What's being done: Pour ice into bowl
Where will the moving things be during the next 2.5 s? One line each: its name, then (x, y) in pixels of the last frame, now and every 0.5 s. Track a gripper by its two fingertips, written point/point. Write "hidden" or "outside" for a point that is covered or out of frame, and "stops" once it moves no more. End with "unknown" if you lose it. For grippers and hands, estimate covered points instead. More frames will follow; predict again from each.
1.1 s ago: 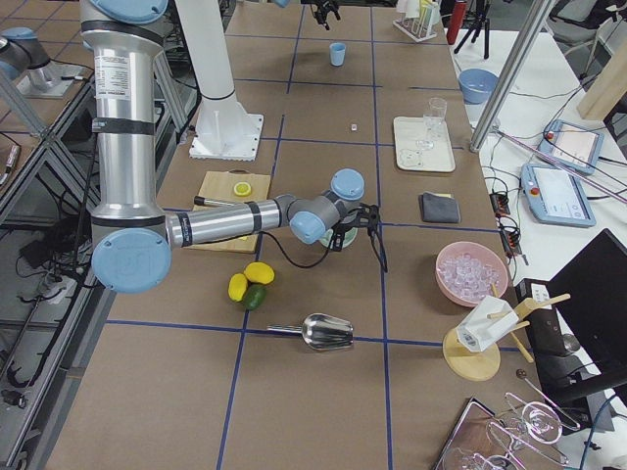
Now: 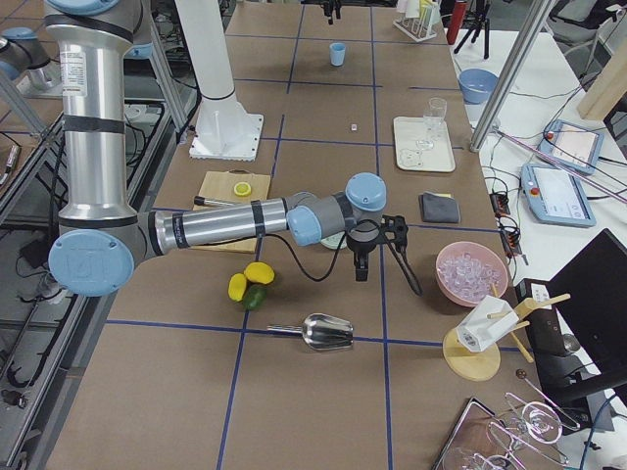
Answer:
robot's left gripper: (337, 19)/(330, 25) (345, 16)/(338, 22) outside/(351, 6) outside outside outside
robot's right gripper: (359, 248)/(360, 277) (355, 267)/(360, 299) (351, 277)/(357, 310) stops

